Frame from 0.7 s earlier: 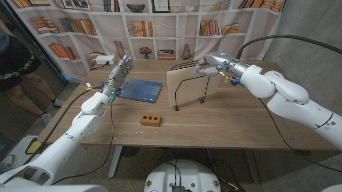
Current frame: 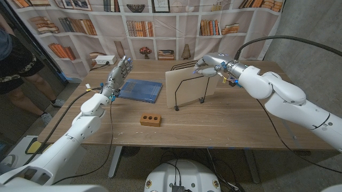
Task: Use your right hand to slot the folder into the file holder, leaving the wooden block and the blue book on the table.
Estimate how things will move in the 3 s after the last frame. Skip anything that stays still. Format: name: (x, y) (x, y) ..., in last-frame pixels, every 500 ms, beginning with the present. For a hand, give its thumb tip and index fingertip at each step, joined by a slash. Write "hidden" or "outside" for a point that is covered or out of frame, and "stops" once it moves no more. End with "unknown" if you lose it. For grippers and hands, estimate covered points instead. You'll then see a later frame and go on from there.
right robot hand: (194, 72)/(193, 71) (193, 74)/(192, 71) (193, 74)/(191, 68) (193, 75)/(190, 64) (193, 75)/(189, 59) (192, 75)/(189, 53) (192, 72)/(192, 49)

